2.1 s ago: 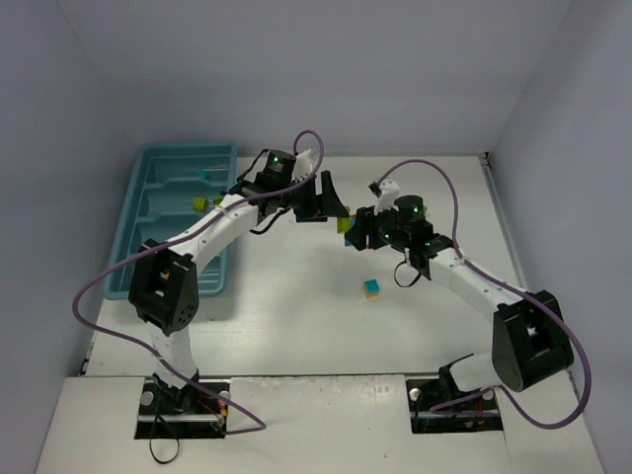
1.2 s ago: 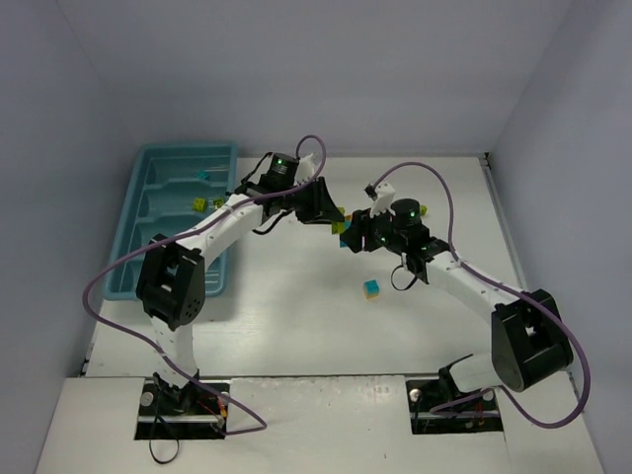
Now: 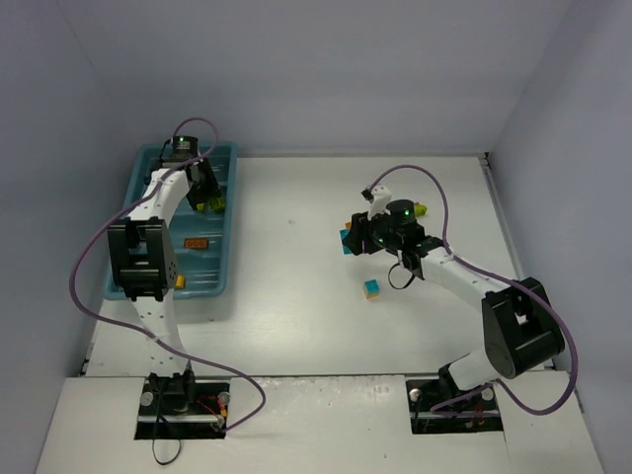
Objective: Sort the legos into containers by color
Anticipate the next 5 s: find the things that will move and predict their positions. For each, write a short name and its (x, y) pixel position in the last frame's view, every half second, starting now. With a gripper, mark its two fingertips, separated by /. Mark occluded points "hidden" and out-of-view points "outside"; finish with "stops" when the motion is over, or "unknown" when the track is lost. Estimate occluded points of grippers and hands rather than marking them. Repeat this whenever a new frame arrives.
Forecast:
long teal brick: (347, 242) (346, 239) (341, 213) (339, 207) (340, 205) (341, 202) (340, 200) (338, 204) (335, 209) (327, 208) (318, 201)
long yellow brick: (352, 234) (352, 232) (347, 206) (346, 200) hidden hidden hidden (345, 205) (342, 210) (335, 209) (328, 201)
robot's left gripper: (213, 198)/(221, 195) (212, 198)/(229, 190) (312, 218)/(327, 217) (318, 215)/(333, 215) (330, 218)/(343, 217) (333, 217)/(347, 215) (338, 216)/(348, 214) (338, 217)/(344, 216) (338, 225)/(343, 224) (327, 220)/(332, 219) (318, 216)/(321, 217)
robot's right gripper: (344, 241)/(354, 236) (344, 238)/(354, 234) (338, 216)/(349, 213) (335, 204)/(346, 204) (337, 204)/(347, 207) (337, 202)/(347, 204) (335, 199)/(344, 203) (333, 204)/(343, 208) (331, 212)/(343, 217) (332, 207)/(348, 211) (336, 209)/(344, 205)

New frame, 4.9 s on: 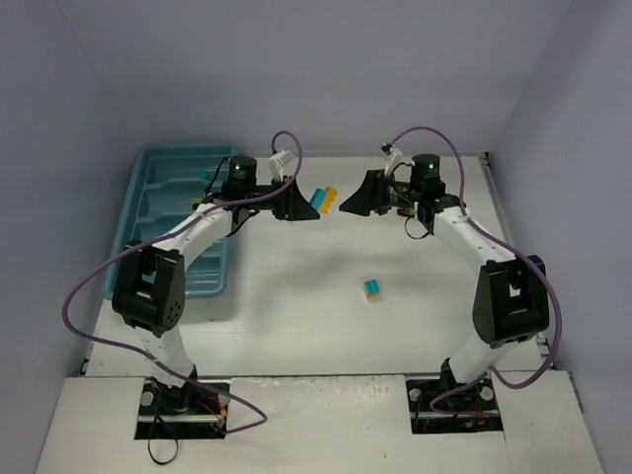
long teal brick: (318, 199) (318, 208) (317, 210) (317, 210) (317, 210) (310, 201) (240, 147) hidden (216, 176) hidden hidden
long yellow brick: (328, 199) (328, 209) (327, 211) (328, 210) (328, 211) (327, 228) stops
robot's left gripper: (317, 214)/(320, 215) (317, 224)/(319, 225) (317, 226)/(319, 227) (317, 227)/(319, 228) (318, 227)/(320, 228) (309, 217)/(311, 219) (241, 162)/(247, 162) (210, 165)/(217, 164) (208, 167)/(224, 166) (274, 173)/(289, 175) (313, 205)/(322, 211)
robot's right gripper: (339, 208)/(348, 205) (327, 215)/(332, 209) (328, 214)/(330, 211) (325, 217)/(328, 211) (323, 219)/(325, 216) (325, 235)/(327, 232) stops

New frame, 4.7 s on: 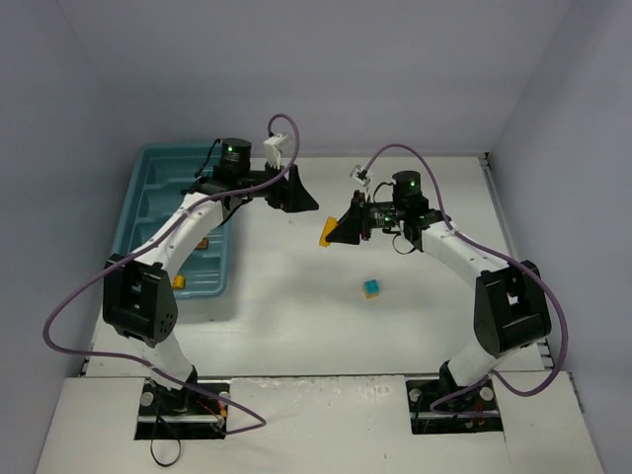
long yellow brick: (328, 231) (326, 233) (325, 235) (325, 235) (300, 231) (275, 226) (225, 240) (197, 270) (195, 278) stops
robot's left gripper: (306, 198)/(317, 203) (317, 208)/(325, 215) (326, 216)/(332, 222) (327, 220)/(331, 226) (330, 225)/(333, 229) (320, 222)/(323, 224) (228, 218)/(235, 218) (187, 257)/(194, 255) (183, 264)/(198, 259) (199, 216)/(223, 210) (239, 216)/(262, 214)
robot's right gripper: (326, 238)/(327, 234) (325, 240)/(326, 236) (323, 242)/(324, 238) (323, 242)/(324, 238) (323, 244)/(323, 240) (321, 249)/(325, 236) (318, 238)/(332, 231) (320, 238)/(337, 232) (335, 233)/(350, 231) (352, 251)/(371, 250) (360, 267)/(381, 265)

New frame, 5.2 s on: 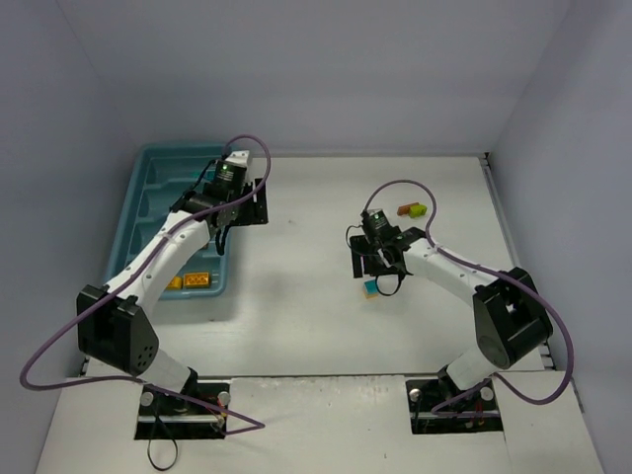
small teal brick: (371, 286) (371, 286) (368, 276) (354, 227) (339, 224) (337, 223) (336, 224) (334, 224) (334, 224) (341, 222) (342, 220)
small yellow brick: (370, 292) (370, 292) (366, 281) (346, 229) (331, 227) (329, 227) (328, 228) (327, 227) (326, 228) (308, 236) hidden
robot's left gripper: (244, 217)/(267, 216) (253, 219)/(275, 219) (266, 218)/(287, 219) (305, 213)/(319, 219) (318, 217)/(325, 226) (326, 224)/(332, 232) (331, 225)/(333, 230) (332, 228)/(334, 233) (332, 234)/(333, 237) (325, 244)/(326, 248) (230, 234)/(237, 234)
robot's right gripper: (358, 274)/(379, 272) (362, 284)/(378, 282) (361, 280)/(368, 279) (349, 218)/(353, 216) (338, 220)/(340, 217) (337, 220)/(338, 216) (334, 222)/(335, 219) (334, 221)/(334, 218) (334, 221)/(334, 217) (340, 222)/(340, 219) (342, 216)/(343, 213)

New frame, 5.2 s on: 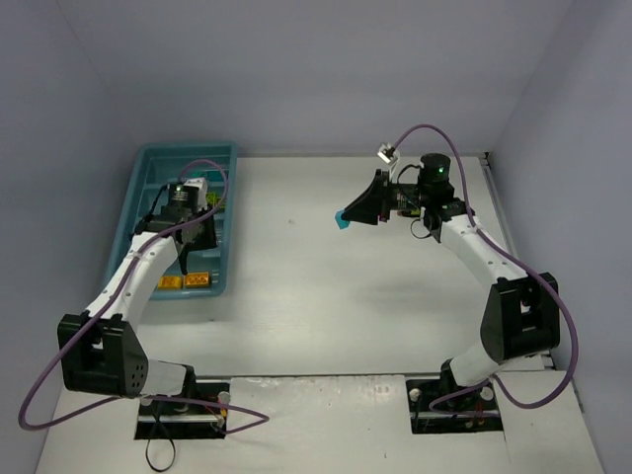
small teal brick: (342, 219) (340, 222) (332, 222) (327, 223) (326, 218) (326, 204) hidden hidden hidden hidden hidden
robot's left gripper: (208, 244)/(216, 243) (192, 261)/(207, 257) (253, 225)/(270, 226) (307, 211)/(320, 217) (313, 212)/(326, 217) (317, 213)/(332, 217) (319, 211)/(336, 212) (317, 207)/(332, 208) (316, 204)/(330, 205) (323, 203)/(332, 203) (325, 204)/(329, 205)
robot's right gripper: (342, 216)/(343, 213) (339, 219)/(340, 215) (331, 219)/(332, 216) (324, 220)/(324, 218) (323, 217)/(324, 214) (320, 198)/(324, 198) stops

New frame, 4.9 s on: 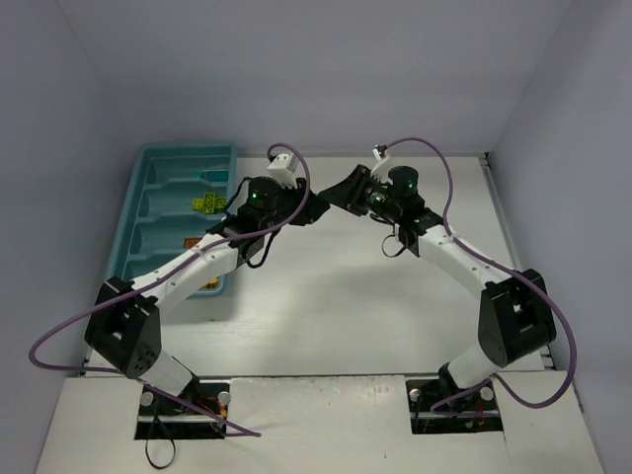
small teal brick: hidden (295, 197) hidden hidden (214, 173) hidden hidden (214, 173) stops
small lime green brick: hidden hidden (418, 210) (418, 210) (418, 210) (418, 210) (417, 211) (417, 212) (399, 214) (372, 212) (372, 212)
flat brown brick: hidden hidden (408, 208) (408, 208) (408, 208) (408, 208) (408, 209) (409, 209) (405, 209) (381, 212) (381, 212)
robot's left gripper: (325, 204)/(329, 204) (298, 202)/(301, 202) (218, 146)/(222, 146) (217, 171)/(229, 170) (215, 160)/(230, 157) (255, 181)/(271, 179) (272, 216)/(287, 216) (273, 220)/(289, 220) (278, 224)/(293, 225) (283, 228)/(297, 229) (285, 230)/(299, 230)
robot's right gripper: (319, 197)/(323, 199) (336, 193)/(353, 203) (361, 196)/(382, 202) (377, 198)/(400, 204) (396, 203)/(413, 208) (418, 208)/(435, 219) (421, 200)/(433, 217) (419, 200)/(428, 217) (412, 209)/(412, 209) (384, 221)/(384, 221) (391, 194)/(399, 200)

